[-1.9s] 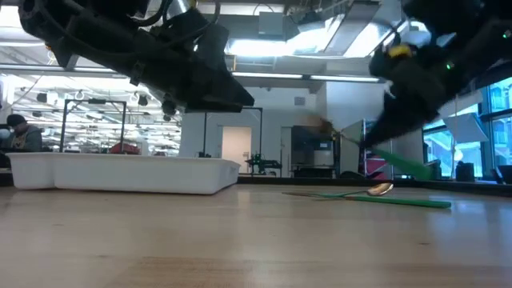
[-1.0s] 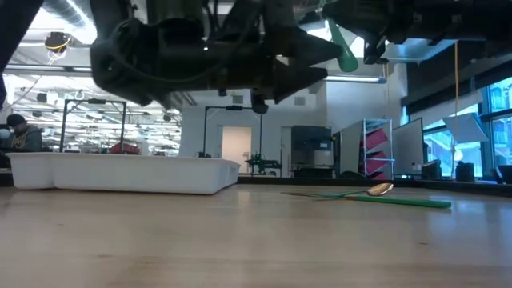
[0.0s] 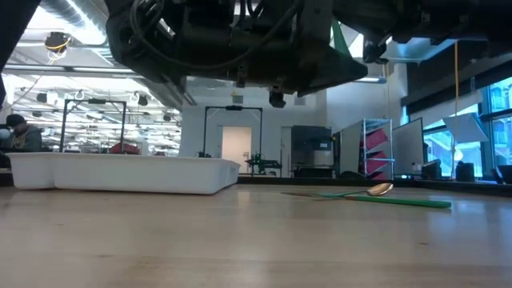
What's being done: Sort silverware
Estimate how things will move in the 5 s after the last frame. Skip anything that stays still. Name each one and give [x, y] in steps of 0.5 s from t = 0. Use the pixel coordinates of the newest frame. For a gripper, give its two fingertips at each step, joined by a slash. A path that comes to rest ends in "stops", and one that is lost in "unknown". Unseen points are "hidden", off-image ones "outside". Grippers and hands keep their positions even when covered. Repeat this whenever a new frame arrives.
gold fork with green handle: [334, 24] [288, 50] [223, 90] [171, 122] hidden hidden hidden hidden hidden hidden hidden
robot's left gripper: [366, 65]/[366, 64] [288, 100]/[288, 100] [178, 120]/[178, 120] [150, 137]/[150, 137] [146, 166]/[146, 166] [143, 169]/[150, 167] [172, 123]/[182, 116] [256, 63]/[261, 54] [313, 153]/[329, 147] [349, 170]/[370, 164] [351, 193]/[366, 195]
robot's right gripper: [325, 4]/[325, 4] [331, 48]/[326, 63] [338, 66]/[335, 77] [342, 62]/[337, 76] [342, 50]/[336, 68] [343, 48]/[336, 67] [363, 98]/[357, 108] [370, 135]/[373, 135] [390, 90]/[395, 92] [390, 81]/[397, 84] [391, 84]/[397, 88]

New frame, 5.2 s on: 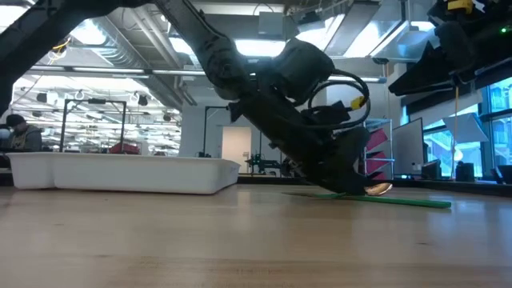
gold spoon with green handle: [353, 192] [346, 191] [268, 119] hidden hidden hidden hidden hidden hidden hidden hidden
gold knife with green handle: [368, 199] [368, 199] [343, 202] [339, 202] [338, 202] [338, 202] [338, 202] [338, 202] [339, 203] [333, 188] [323, 150]
robot's left gripper: [345, 199]/[356, 200] [352, 195]/[353, 195] [286, 120]/[286, 120] [202, 138]/[202, 138] [195, 166]/[196, 166] [203, 147]/[214, 144] [226, 92]/[232, 86] [207, 93]/[215, 88] [207, 95]/[215, 89] [205, 97]/[214, 91] [201, 104]/[209, 99]
robot's right gripper: [391, 83]/[397, 88] [388, 77]/[394, 84] [389, 80]/[394, 87] [388, 77]/[394, 84] [386, 74]/[394, 80] [392, 82]/[395, 90] [408, 121]/[384, 122] [354, 205]/[339, 200] [347, 227]/[345, 226] [335, 202]/[334, 202] [308, 136]/[307, 137]

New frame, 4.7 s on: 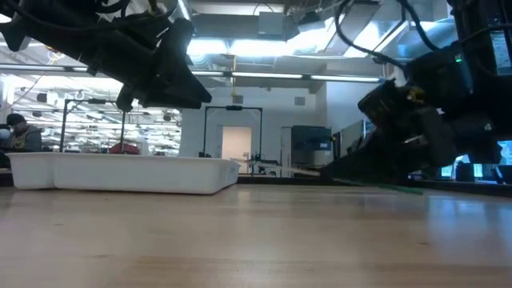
gold knife with green handle: [326, 175] [321, 127] [316, 97] [313, 79] [310, 65] [310, 65] [299, 86] [240, 196] [237, 198] [233, 199] [229, 199]
robot's left gripper: [202, 103]/[210, 98] [199, 112]/[207, 108] [235, 132]/[243, 126] [298, 91]/[309, 68] [285, 53]/[301, 27] [277, 48]/[290, 27] [285, 36]/[286, 33] [288, 44]/[288, 44] [255, 64]/[256, 64] [190, 54]/[190, 48] [173, 109]/[169, 101]
robot's right gripper: [317, 169]/[316, 169] [306, 110]/[305, 112] [305, 60]/[304, 63] [296, 42]/[295, 44] [296, 42]/[295, 45] [296, 42]/[295, 45] [296, 43]/[295, 46] [292, 74]/[291, 76] [264, 152]/[262, 156] [210, 207]/[217, 205] [223, 222]/[223, 221]

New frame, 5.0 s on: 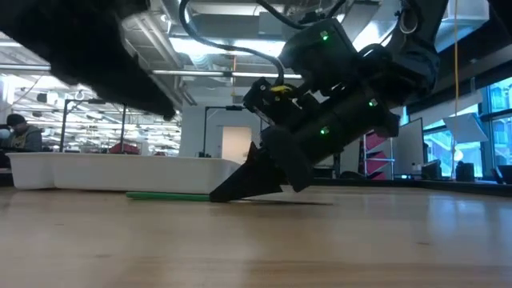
gold knife with green handle: [229, 199] [237, 202] [244, 205] [249, 207] [243, 206] [237, 206] [240, 207] [250, 207] [237, 207] [225, 207] [221, 207]
robot's left gripper: [173, 109]/[169, 101] [188, 174]/[186, 176] [180, 217]/[177, 229] [172, 223]/[172, 223] [194, 170]/[194, 170] [195, 165]/[194, 170] [180, 184]/[175, 197] [178, 188]/[175, 200] [175, 188]/[170, 196] [169, 192]/[158, 208] [147, 215]/[133, 229]
robot's right gripper: [223, 222]/[223, 221] [223, 204]/[223, 204] [227, 188]/[227, 188] [249, 194]/[241, 191] [250, 245]/[248, 242] [239, 233]/[238, 232] [226, 204]/[226, 204] [234, 169]/[232, 170] [216, 232]/[218, 227] [216, 232]/[217, 230] [217, 190]/[217, 190]

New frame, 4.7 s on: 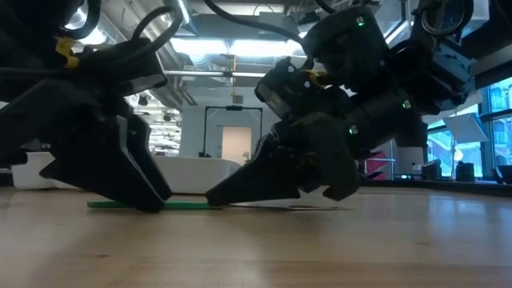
gold knife with green handle: [220, 206] [222, 207] [223, 208] [224, 209] [224, 207] [224, 206] [221, 207] [220, 211] [229, 212] [235, 212] [233, 209]
robot's left gripper: [159, 203]/[145, 218] [144, 219]/[132, 229] [135, 226]/[134, 226] [162, 173]/[162, 173] [167, 168]/[164, 167] [148, 215]/[137, 221] [126, 227]/[124, 228] [121, 229]/[121, 229] [138, 216]/[138, 216] [191, 104]/[191, 104] [168, 155]/[155, 152]
robot's right gripper: [214, 210]/[214, 210] [210, 149]/[211, 150] [204, 212]/[208, 205] [215, 232]/[215, 230] [207, 212]/[207, 212] [204, 171]/[204, 171] [206, 129]/[202, 133] [224, 163]/[219, 165] [234, 233]/[227, 225] [230, 257]/[229, 255] [217, 220]/[216, 220]

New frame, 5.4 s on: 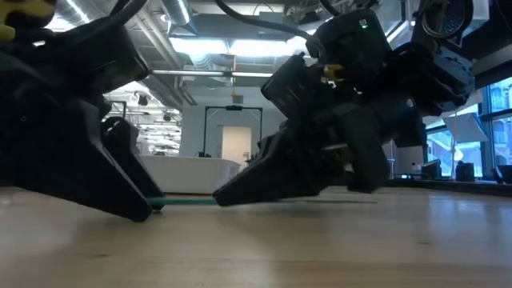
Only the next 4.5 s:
gold knife with green handle: [233, 201] [226, 185] [227, 189] [201, 160] [174, 130] [137, 71] [133, 129] [128, 146] hidden hidden
robot's left gripper: [161, 202]/[144, 211] [165, 207]/[158, 213] [176, 207]/[178, 205] [179, 211]/[179, 209] [182, 148]/[184, 145] [130, 77]/[134, 76] [125, 125]/[129, 126] [130, 144]/[136, 146] [150, 111]/[165, 112] [182, 77]/[188, 67]
robot's right gripper: [211, 187]/[211, 187] [203, 167]/[202, 168] [203, 170]/[203, 171] [204, 165]/[202, 166] [294, 62]/[292, 62] [353, 36]/[353, 37] [354, 41]/[355, 41] [366, 27]/[365, 29] [380, 58]/[376, 56] [403, 51]/[399, 62]

